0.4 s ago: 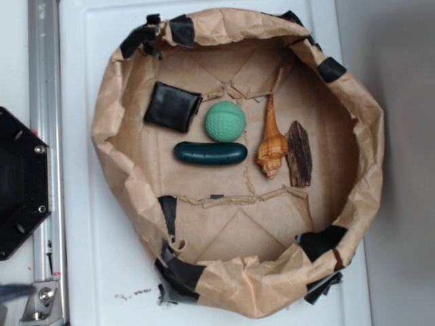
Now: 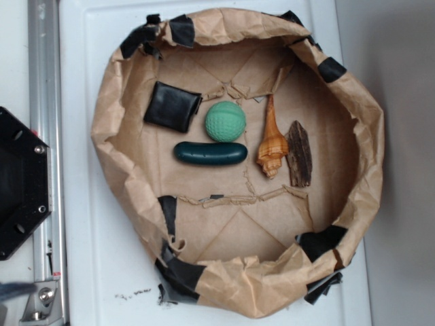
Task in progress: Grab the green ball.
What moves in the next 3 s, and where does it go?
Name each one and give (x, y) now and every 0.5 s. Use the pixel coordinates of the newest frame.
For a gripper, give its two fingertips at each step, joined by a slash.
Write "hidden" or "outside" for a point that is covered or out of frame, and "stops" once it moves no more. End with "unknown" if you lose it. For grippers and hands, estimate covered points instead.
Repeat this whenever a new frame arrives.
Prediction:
green dimpled ball: (225, 122) hidden hidden hidden hidden hidden (250, 153)
dark green toy cucumber: (210, 153) (212, 154) (213, 154) (215, 155) (218, 149) (223, 142) (226, 137)
black robot gripper: outside outside outside (212, 141)/(237, 107) (221, 151)/(246, 116) (231, 164)/(259, 128) (238, 171)/(266, 134)

